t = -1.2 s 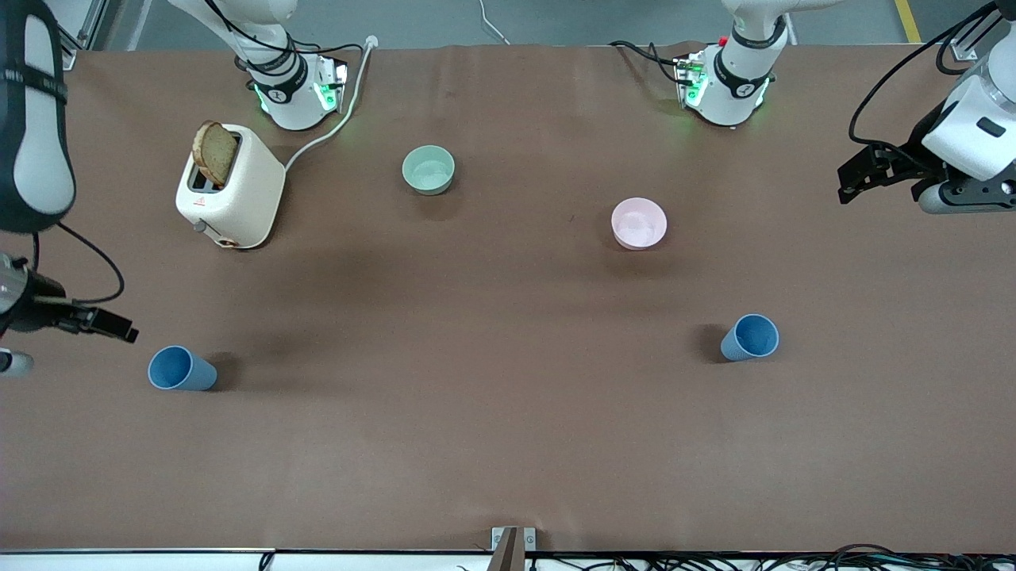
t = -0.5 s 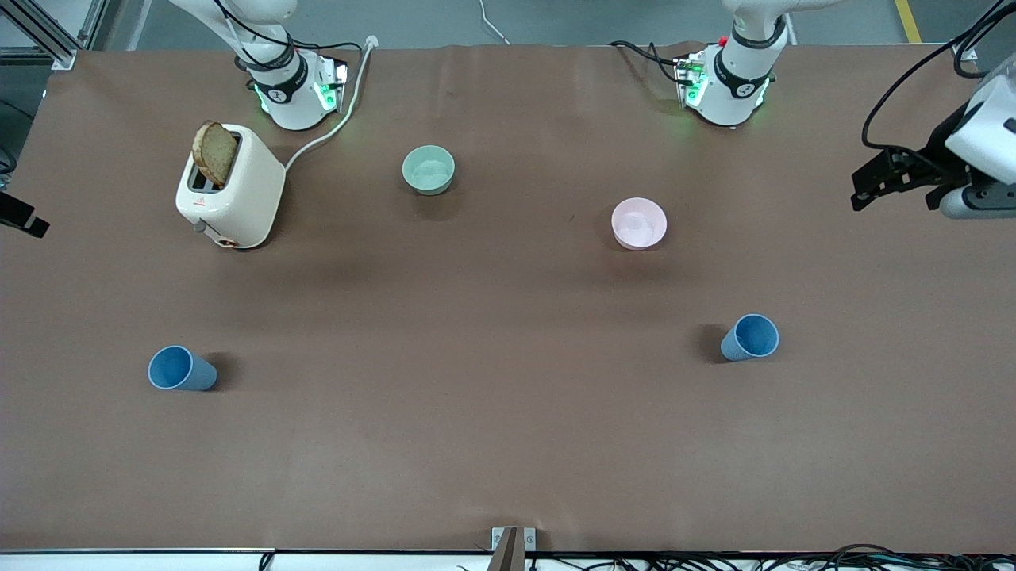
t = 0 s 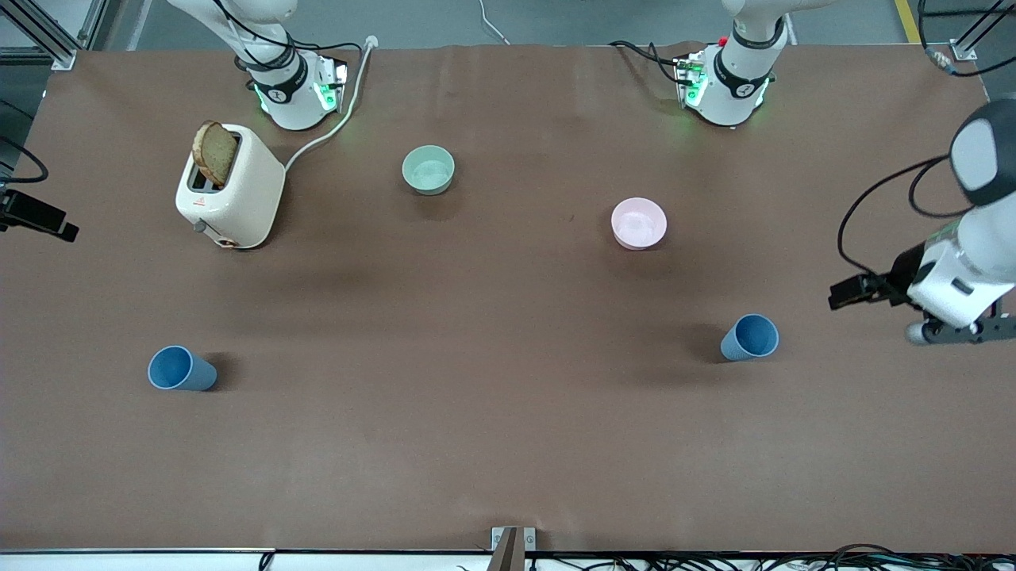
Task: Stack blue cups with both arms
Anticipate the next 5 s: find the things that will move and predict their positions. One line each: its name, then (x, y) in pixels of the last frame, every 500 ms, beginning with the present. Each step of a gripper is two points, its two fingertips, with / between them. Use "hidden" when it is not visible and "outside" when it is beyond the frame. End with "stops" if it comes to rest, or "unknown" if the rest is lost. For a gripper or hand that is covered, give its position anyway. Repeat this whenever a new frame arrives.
blue cup: (183, 370) (183, 370) (183, 370) (184, 370) (186, 370) (186, 370) (182, 372) (278, 342) (412, 300) (490, 277) (508, 279)
blue cup: (749, 338) (749, 338) (747, 338) (735, 338) (656, 345) (544, 326) (505, 311) stops
robot's left gripper: (835, 303)/(890, 299) (791, 339)/(835, 333) (761, 338)/(788, 335) (750, 336)/(753, 336) (670, 341)/(672, 340) (543, 317)/(545, 316) (514, 300)/(517, 298) (502, 309)/(526, 295) (564, 290)/(608, 264) (765, 264)/(822, 245) (859, 216)/(928, 208)
robot's right gripper: (10, 225)/(73, 235) (6, 229)/(69, 239) (46, 317)/(102, 322) (103, 372)/(151, 374) (118, 378)/(163, 376) (150, 377)/(172, 376) (156, 374)/(158, 374) (242, 352)/(244, 353) (390, 303)/(392, 303) (483, 267)/(485, 268) (490, 281)/(492, 281)

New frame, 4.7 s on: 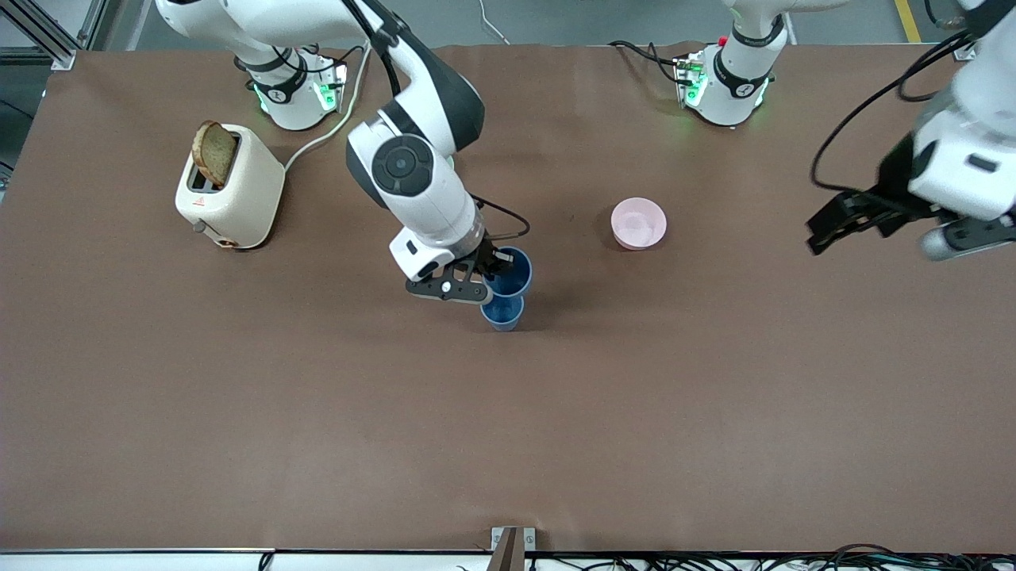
blue cup: (508, 274) (508, 281) (504, 288) (502, 293) (503, 298) stops
robot's left gripper: (814, 249)/(875, 233) (855, 201)/(925, 195) (845, 183)/(912, 181) (835, 190)/(901, 190) (836, 193)/(903, 193) (836, 194)/(902, 194) (834, 194)/(900, 194) (835, 195)/(901, 195) stops
robot's right gripper: (488, 274)/(490, 274) (488, 282)/(490, 282) (484, 287)/(486, 287) (480, 292)/(482, 292) (479, 296)/(484, 297) (450, 300)/(489, 306) (312, 274)/(364, 286) (120, 246)/(177, 256) (6, 220)/(69, 223) outside/(50, 206) outside/(57, 203)

